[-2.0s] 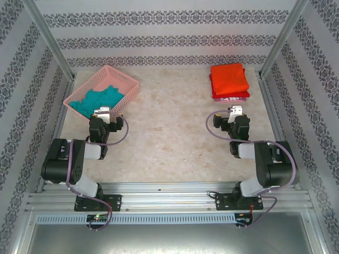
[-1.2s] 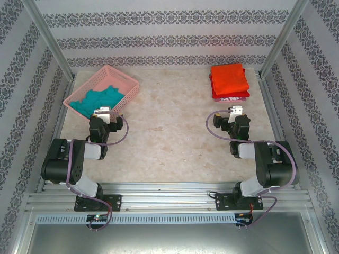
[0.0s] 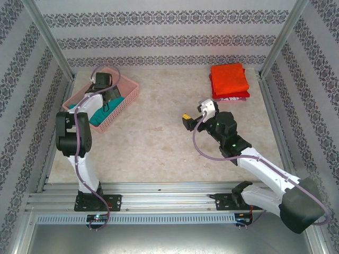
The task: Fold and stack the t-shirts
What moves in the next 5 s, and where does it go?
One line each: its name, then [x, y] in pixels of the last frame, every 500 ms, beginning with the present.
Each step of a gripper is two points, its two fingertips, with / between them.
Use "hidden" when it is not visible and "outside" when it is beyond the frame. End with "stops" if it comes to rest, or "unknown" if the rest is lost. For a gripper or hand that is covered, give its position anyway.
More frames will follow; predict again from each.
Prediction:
teal t-shirt: [99, 107] [100, 107] [99, 105] [104, 76] [131, 96] [157, 115] stops
pink plastic basket: [101, 99] [101, 99] [101, 99] [101, 99] [101, 99] [101, 99] [90, 96] [82, 93] stops
robot's left gripper: [96, 99]/[113, 93] [101, 107]/[106, 104] [101, 104]/[101, 103] [97, 64]/[98, 64] [137, 77]/[145, 76] [134, 94]/[149, 92] [122, 92]/[135, 87] [107, 86]/[120, 79] [120, 97]/[137, 91] [122, 124]/[140, 118] [122, 124]/[139, 118]
robot's right gripper: [185, 114]/[203, 104] [185, 116]/[202, 107] [187, 116]/[204, 108] [185, 116]/[203, 109] [186, 115]/[203, 109] [187, 114]/[205, 109] [190, 117]/[207, 112] [191, 118]/[208, 114] [179, 113]/[194, 113] [172, 111]/[178, 112] [174, 106]/[174, 106]

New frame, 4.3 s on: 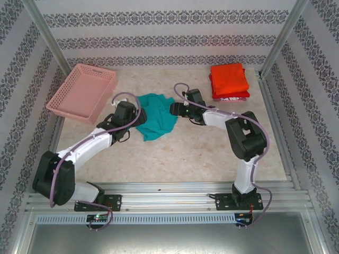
teal t-shirt: [157, 115] [155, 116] [153, 116] [151, 117] [150, 119] [151, 117] [151, 117] [151, 117] [151, 118] [152, 115] [151, 102]
robot's left gripper: [124, 118]/[141, 113] [121, 124]/[139, 118] [118, 122]/[135, 115] [94, 127]/[110, 115] [109, 133]/[126, 123] [127, 140]/[133, 129] [136, 138]/[138, 128] [134, 142]/[136, 132] [137, 142]/[137, 141] [132, 132]/[132, 132] [104, 86]/[104, 86]
robot's right gripper: [172, 109]/[182, 110] [174, 111]/[174, 111] [164, 100]/[164, 100] [125, 120]/[126, 119] [146, 120]/[157, 112] [159, 120]/[172, 117] [166, 112]/[179, 114] [163, 113]/[176, 116] [168, 107]/[179, 112] [174, 105]/[175, 105] [193, 66]/[193, 66]

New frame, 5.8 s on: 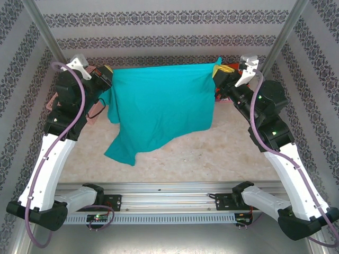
teal t-shirt: [158, 105] [164, 88] [165, 69] [167, 86] [172, 108] [172, 108] [172, 108] [170, 109] [168, 111] stops
robot's left gripper: [107, 68]/[107, 68] [117, 53]/[117, 53] [112, 10]/[112, 10] [116, 117]/[131, 108] [116, 127]/[131, 118] [134, 115]/[142, 112] [137, 107]/[146, 106] [140, 110]/[140, 110] [123, 118]/[123, 118] [105, 143]/[120, 132] [118, 141]/[127, 133]
robot's right gripper: [217, 66]/[217, 66] [220, 44]/[220, 44] [224, 10]/[224, 10] [203, 101]/[211, 101] [193, 119]/[207, 121] [189, 118]/[203, 120] [189, 118]/[203, 120] [189, 118]/[203, 120] [187, 120]/[201, 122] [183, 119]/[196, 121] [183, 119]/[196, 121]

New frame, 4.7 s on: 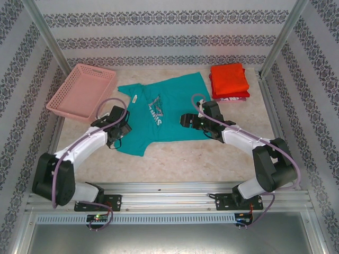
teal t-shirt: [166, 113] [166, 113] [166, 113] [166, 114] [166, 114] [168, 111] [170, 107] [167, 112] [159, 105] [164, 33] [162, 79]
robot's left gripper: [111, 138]/[124, 129] [120, 141]/[127, 133] [121, 138]/[122, 137] [121, 139]/[121, 139] [122, 139]/[123, 138] [121, 135]/[121, 135] [100, 100]/[100, 100] [86, 75]/[86, 75] [101, 60]/[101, 60] [81, 4]/[81, 4] [105, 106]/[105, 105]
robot's right gripper: [183, 119]/[196, 121] [183, 119]/[196, 121] [185, 119]/[198, 121] [210, 129]/[222, 136] [213, 130]/[221, 135] [220, 131]/[220, 131] [236, 97]/[236, 97] [243, 72]/[243, 72] [219, 59]/[219, 59] [238, 5]/[238, 5] [219, 96]/[219, 96]

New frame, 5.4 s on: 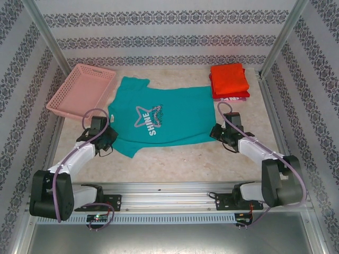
robot's left gripper: [113, 136]/[113, 136] [112, 143]/[112, 143] [101, 148]/[113, 133] [105, 148]/[112, 138] [110, 144]/[112, 140] [111, 144]/[111, 144] [111, 144]/[111, 144] [111, 142]/[112, 142] [113, 134]/[114, 133] stops
robot's right gripper: [213, 131]/[213, 131] [214, 139]/[214, 139] [216, 130]/[227, 136] [203, 130]/[214, 134] [202, 129]/[214, 132] [209, 128]/[220, 133] [213, 137]/[218, 140] [208, 130]/[210, 131] [212, 128]/[216, 132] [212, 138]/[215, 140] [213, 139]/[213, 139]

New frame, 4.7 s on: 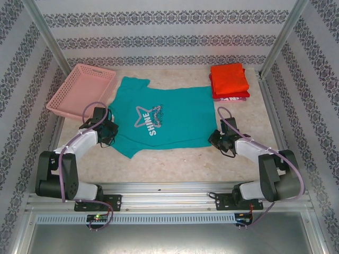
teal t-shirt: [159, 117] [159, 117] [160, 116] [160, 114] [161, 111] stops
robot's left gripper: [114, 133]/[114, 132] [114, 133]/[114, 133] [114, 131]/[114, 131] [111, 120]/[111, 120] [113, 112]/[113, 112] [115, 107]/[115, 107] [113, 107]/[113, 107] [114, 107]/[114, 107] [114, 108]/[114, 108] [112, 114]/[122, 102] [112, 124]/[123, 111]
robot's right gripper: [211, 140]/[213, 141] [214, 138]/[214, 138] [217, 139]/[217, 139] [218, 128]/[218, 128] [218, 125]/[218, 125] [217, 122]/[217, 122] [215, 115]/[215, 115] [214, 114]/[214, 114] [213, 114]/[213, 114] [207, 108]/[216, 113] [193, 117]/[202, 120]

